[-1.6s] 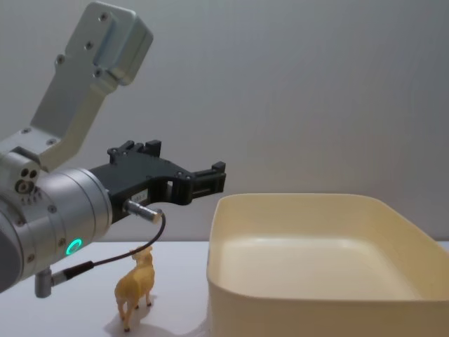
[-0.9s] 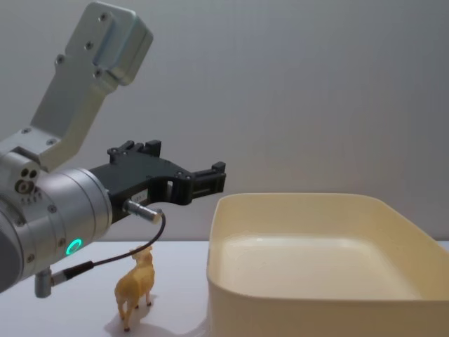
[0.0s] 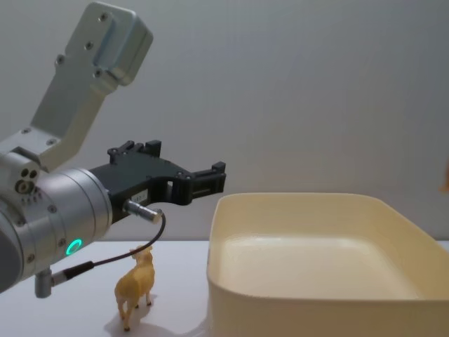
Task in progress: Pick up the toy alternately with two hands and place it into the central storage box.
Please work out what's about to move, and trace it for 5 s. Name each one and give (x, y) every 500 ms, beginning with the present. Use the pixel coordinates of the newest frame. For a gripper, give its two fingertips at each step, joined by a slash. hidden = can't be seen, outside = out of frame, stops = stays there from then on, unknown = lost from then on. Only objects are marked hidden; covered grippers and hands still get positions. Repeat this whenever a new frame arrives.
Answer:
orange striped toy tiger: (448, 177) (387, 202) (344, 272) (337, 288) stops
right gripper: outside (361, 173)/(384, 172) (327, 177)/(370, 175) (359, 157)/(409, 158) (447, 151)/(448, 152) outside outside outside outside outside outside

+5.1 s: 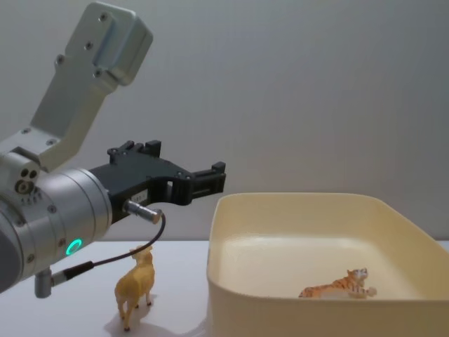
yellow toy lioness: (135, 284) (135, 284) (135, 284) (135, 284) (135, 284) (135, 284) (135, 284) (135, 284) (135, 284) (143, 282) (148, 259)
orange striped toy tiger: (337, 288) (337, 288) (342, 289) (347, 290) stops
black toy panther: hidden (422, 171) (373, 213) (324, 255) (304, 272) stops
left gripper: (154, 150)/(220, 176) (154, 150)/(220, 176) (154, 150)/(220, 176) (154, 150)/(220, 176) (154, 151)/(220, 177) (143, 171)/(209, 196) (119, 216)/(188, 238) (109, 262)/(176, 279) (119, 271)/(170, 284) (131, 274)/(159, 281) (136, 252)/(163, 258)
right gripper: outside (412, 168)/(432, 166) (367, 162)/(398, 161) (322, 156)/(364, 156) (348, 136)/(397, 139) (396, 117)/(441, 121) (416, 108)/(448, 114) (420, 106)/(448, 112) stops

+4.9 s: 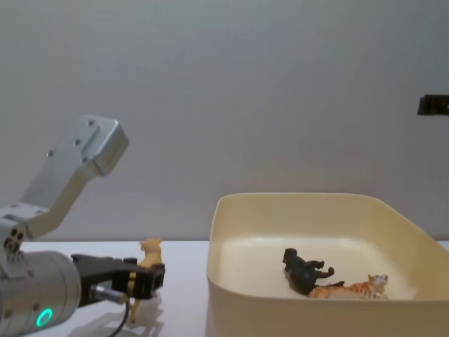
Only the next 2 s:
yellow toy lioness: (145, 276) (164, 193) (183, 110) (243, 91) (265, 128)
left gripper: (132, 268)/(159, 275) (153, 187)/(177, 192) (174, 107)/(196, 109) (236, 86)/(256, 88) (257, 119)/(279, 121)

